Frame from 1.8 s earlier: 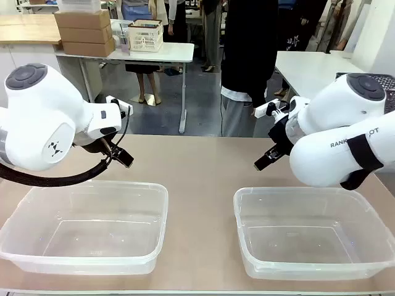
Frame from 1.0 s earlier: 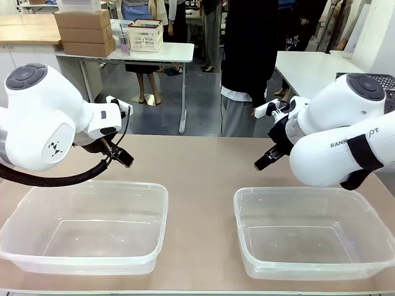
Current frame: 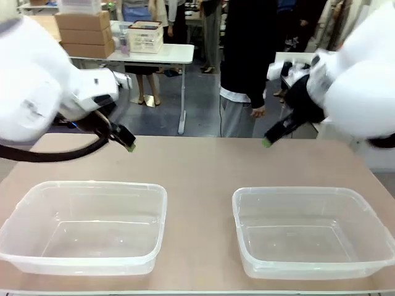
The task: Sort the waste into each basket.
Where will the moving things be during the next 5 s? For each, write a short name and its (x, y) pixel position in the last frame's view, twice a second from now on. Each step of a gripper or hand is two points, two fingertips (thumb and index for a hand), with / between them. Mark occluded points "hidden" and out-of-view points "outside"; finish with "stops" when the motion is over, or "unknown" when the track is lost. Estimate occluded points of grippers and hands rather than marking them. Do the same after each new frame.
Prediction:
dark gray perforated basket: hidden (369, 94) (369, 94) (369, 94) (341, 101) (331, 121) (331, 147) (331, 153) stops
crushed black can: hidden hidden hidden hidden (335, 94) (339, 110) (342, 138) (343, 144) (343, 144) hidden (343, 155)
crushed red can: hidden hidden hidden hidden (306, 90) (299, 103) (298, 130) (300, 138) (308, 146) (322, 158) hidden
crushed red can: hidden hidden hidden hidden hidden (339, 135) (340, 164) (340, 171) (341, 171) (342, 171) (343, 173)
clear plastic bottle: hidden hidden hidden hidden hidden (318, 118) (320, 142) (321, 151) (319, 151) (315, 150) (315, 151)
clear plastic bottle: hidden hidden hidden hidden hidden (315, 125) (316, 147) (317, 153) stops
hand on the left: (251, 115)/(257, 118) (252, 115)/(257, 118) (302, 104)/(306, 110) (353, 93)/(354, 102) (318, 92)/(321, 100) (291, 95)/(291, 107) (287, 115)/(286, 131) (307, 128)/(306, 145) (322, 134)/(321, 151) outside (323, 134)/(313, 152)
hand on the right: outside outside outside (344, 70)/(352, 75) (330, 77)/(337, 78) (337, 95)/(346, 96) (343, 121)/(353, 123) (331, 123)/(349, 128) (324, 131)/(345, 138) (333, 151)/(347, 159) (345, 149)/(352, 155)
robot's left gripper: (132, 150)/(108, 138) (130, 132)/(103, 119) (112, 103)/(93, 106) (30, 29)/(40, 71) (35, 34)/(41, 75) (32, 33)/(38, 75) (47, 41)/(44, 78) (43, 40)/(43, 79) (31, 75)/(18, 107) outside outside
robot's right gripper: (287, 134)/(264, 146) (322, 123)/(296, 137) (330, 110)/(310, 105) (374, 79)/(387, 35) (380, 78)/outside (384, 78)/outside (358, 71)/(364, 26) (370, 76)/(381, 30) (326, 89)/(324, 47) (206, 194)/(170, 178) (208, 192)/(172, 175)

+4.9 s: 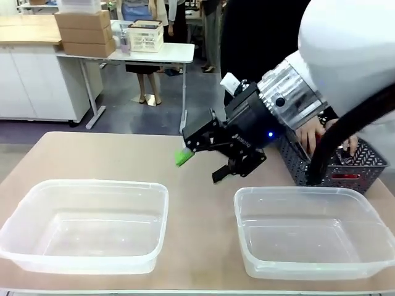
clear plastic bin: (86, 226) (86, 226) (86, 226) (86, 226) (86, 226) (86, 227) (85, 227) (84, 228) (88, 224) (119, 187) (149, 162)
crushed black can: (343, 155) hidden hidden hidden hidden (350, 148) (345, 153) (340, 158) (338, 161) (339, 162) (344, 156)
crushed red can: (343, 173) (343, 174) (343, 175) (343, 175) (343, 175) (342, 174) (339, 174) (336, 173) (332, 172) (328, 170) (325, 168)
clear plastic bottle: (315, 151) hidden hidden hidden hidden hidden hidden (321, 153) (324, 153) stops
hand on the left: (323, 134)/(313, 152) outside outside outside outside outside outside (327, 152)/(321, 157) (326, 153)/(322, 159) (333, 145)/(330, 157) (335, 141)/(329, 153)
hand on the right: (345, 149)/(352, 155) outside outside outside outside outside outside outside (338, 138)/(345, 146) (336, 139)/(344, 152) (332, 136)/(344, 148)
robot's left gripper: outside outside (42, 205)/(5, 208) (53, 211)/(19, 215) (51, 212)/(16, 216) (50, 214)/(24, 213) (49, 212)/(33, 211) (43, 209)/(40, 209) (43, 206)/(41, 206) (75, 175)/(73, 175) (85, 164)/(84, 164)
robot's right gripper: (213, 182)/(179, 163) (179, 244)/(136, 229) (183, 239)/(145, 227) (180, 236)/(145, 226) (181, 237)/(146, 227) (178, 235)/(151, 228) (172, 234)/(157, 230) (163, 232)/(161, 231) (166, 227)/(164, 226) (213, 179)/(211, 178) (223, 167)/(221, 167)

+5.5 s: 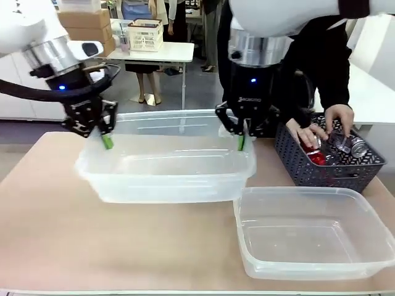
clear plastic bin: (168, 157) (208, 155) (213, 158) stops
crushed black can: (349, 144) (337, 145) (330, 146) (303, 121) (243, 84) (211, 124) (178, 163) (169, 171) stops
crushed red can: (313, 147) (315, 152) (316, 154) (318, 155) (318, 154) hidden hidden (218, 94) (204, 160) (200, 160) (197, 160)
crushed red can: (323, 166) (324, 168) (326, 168) (328, 168) (328, 168) (327, 168) (327, 168) (327, 168) (311, 149) (235, 85) (221, 139)
clear plastic bottle: (327, 151) (327, 151) (327, 151) (326, 149) (325, 146) (325, 145) stops
hand on the left: (327, 138)/(317, 148) (332, 139)/(333, 154) (326, 137)/(326, 152) (302, 121)/(302, 138) (252, 73)/(249, 92) (267, 79)/(265, 95) (282, 86)/(281, 97) (218, 91)/(210, 109) (231, 94)/(223, 103) (244, 81)/(246, 96) (225, 91)/(215, 102)
hand on the right: (329, 133)/(347, 136) (330, 128)/(347, 138) (326, 127)/(339, 139) (321, 126)/(328, 133) outside outside (312, 95)/(318, 99) (317, 152)/(341, 165) (319, 147)/(325, 161) outside (337, 99)/(341, 108)
robot's left gripper: (113, 146)/(112, 147) (152, 140)/(151, 141) (154, 144)/(153, 145) stops
robot's right gripper: (246, 150)/(244, 150) (280, 155)/(278, 155) stops

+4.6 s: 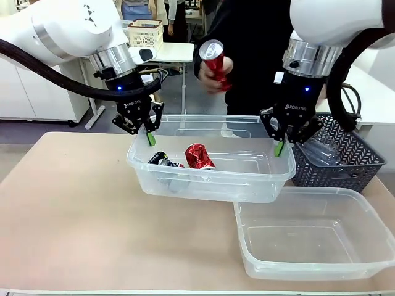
clear plastic bin: (211, 158) (211, 158) (211, 158) (211, 158) (202, 121) (200, 115) (201, 115) (201, 115) (201, 119) (203, 122) (204, 123)
crushed black can: (169, 171) (169, 171) (169, 171) (168, 171) (164, 134) (165, 130) (166, 130) (167, 130) (168, 133) (169, 135) (170, 136)
crushed red can: (200, 160) (196, 160) (193, 160) (191, 160) (183, 125) (182, 120) (182, 120) (182, 120) (183, 123) (185, 125) (186, 126)
crushed red can: (215, 66) (222, 158) (214, 160) (212, 163) (200, 126) (201, 123) (202, 123) (202, 123) (203, 126) (204, 128) (205, 129)
hand on the left: (225, 70)/(220, 86) (225, 97)/(214, 105) (209, 109)/(208, 113) (172, 92)/(175, 116) (165, 81)/(177, 113) (164, 81)/(173, 111) (165, 80)/(174, 111) (166, 80)/(174, 110) (166, 85)/(176, 113) (167, 86)/(176, 115) (168, 87)/(178, 116)
hand on the right: (317, 101)/(322, 104) (342, 98)/(346, 109) (321, 97)/(317, 105) (276, 87)/(272, 110) (250, 85)/(235, 118) (244, 81)/(231, 113) (244, 81)/(231, 113) (243, 80)/(231, 113) (243, 85)/(232, 117) (243, 87)/(232, 119) (244, 88)/(233, 120)
robot's left gripper: (154, 144)/(152, 145) (154, 144)/(152, 145) (154, 144)/(152, 145) (154, 145)/(152, 145) (152, 112)/(151, 112) (153, 110)/(152, 111) (153, 108)/(151, 109) (161, 104)/(141, 109) (168, 94)/(141, 101) stops
robot's right gripper: (280, 156)/(278, 155) (280, 156)/(278, 155) (280, 156)/(278, 155) (280, 155)/(278, 155) (263, 119)/(261, 119) (256, 113)/(254, 113) (257, 112)/(255, 111) (267, 109)/(247, 106) (273, 99)/(244, 93) (274, 103)/(244, 97) (274, 104)/(244, 98)

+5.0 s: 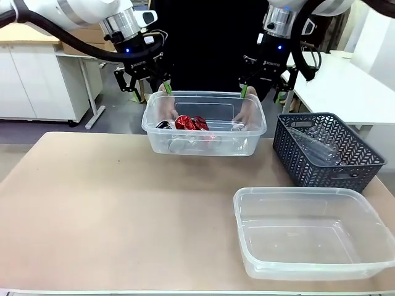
clear plastic bin: (204, 123) (203, 125) (196, 127) (177, 114) (111, 103) (75, 124) (54, 147) stops
clear plastic bin: (313, 233) (313, 233) (313, 233) (313, 233) (313, 233) (313, 233) (313, 233) (313, 233) (313, 233) (316, 234) (321, 235)
crushed black can: (170, 136) (170, 138) (165, 140) (149, 123) (113, 100) (87, 115) (70, 134) stops
crushed red can: (186, 126) (186, 128) (180, 130) (165, 117) (114, 110) (79, 130) (57, 150) stops
crushed red can: (205, 129) (204, 131) (196, 132) (177, 120) (125, 104) (92, 121) (71, 142) stops
clear plastic bottle: (325, 142) (325, 142) (325, 142) (325, 142) (325, 142) (325, 142) (325, 142) (325, 142) (325, 142) (328, 147) (326, 150)
hand on the left: (168, 87)/(178, 116) (168, 88)/(178, 117) (161, 92)/(170, 119) outside outside outside (67, 107)/(54, 118) outside (294, 90)/(288, 100) (320, 120)/(308, 136) (332, 141)/(320, 156)
hand on the right: (244, 88)/(233, 120) (245, 90)/(233, 122) (234, 95)/(224, 124) (222, 91)/(211, 119) outside outside outside outside (295, 113)/(303, 125) (318, 116)/(340, 134) (318, 124)/(339, 146)
robot's left gripper: (169, 93)/(142, 100) (171, 91)/(143, 99) (163, 118)/(128, 126) (161, 128)/(125, 135) (194, 147)/(157, 151) (275, 191)/(235, 193) (271, 190)/(231, 192) (261, 236)/(222, 237) (257, 225)/(220, 227) (245, 231)/(241, 231) (249, 229)/(241, 229)
robot's right gripper: (274, 104)/(244, 98) (276, 100)/(246, 94) (347, 139)/(307, 128) (359, 153)/(317, 143) (390, 166)/(347, 158) outside outside outside/(371, 211) (393, 223)/(366, 224) (378, 219)/(372, 219) (377, 217)/(370, 217)

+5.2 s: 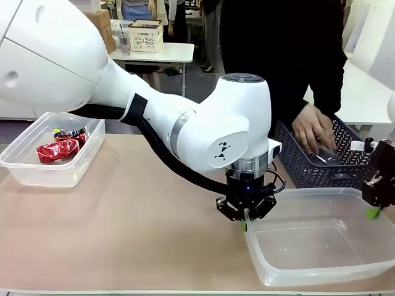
clear plastic bin: (323, 236) (328, 236) (309, 217) (280, 192) (272, 190) (248, 182) (223, 175) (204, 169) stops
clear plastic bottle: (323, 150) (324, 149) hidden hidden hidden hidden hidden (322, 147) (316, 138) (270, 106) (208, 115)
hand on the left: (328, 142)/(318, 153) (328, 142)/(312, 159) (324, 138)/(317, 153) (318, 134)/(311, 148) (314, 126)/(307, 140) (317, 131)/(311, 144) (322, 131)/(322, 148) (332, 138)/(328, 151) (311, 127)/(300, 138) (265, 96)/(257, 110) (215, 115)/(200, 118)
hand on the right: (318, 125)/(334, 149) (313, 120)/(332, 142) (319, 122)/(335, 138) (322, 130)/(337, 137) (313, 127)/(326, 135) (309, 113)/(323, 128) (313, 115)/(330, 137) (317, 115)/(328, 129) (313, 112)/(328, 132) (319, 120)/(330, 133) (301, 146)/(343, 150)
robot's left gripper: (249, 228)/(246, 228) (248, 224)/(247, 224) (229, 196)/(227, 196) (180, 174)/(178, 175) (189, 179)/(187, 179) (142, 155)/(140, 155) (134, 160)/(132, 160) (139, 161)/(137, 162) stops
robot's right gripper: (373, 217)/(371, 217) (380, 223)/(377, 223) outside (340, 176)/(336, 176) (349, 179)/(346, 179) (294, 160)/(291, 159) (269, 148)/(266, 147) (270, 154)/(267, 153) stops

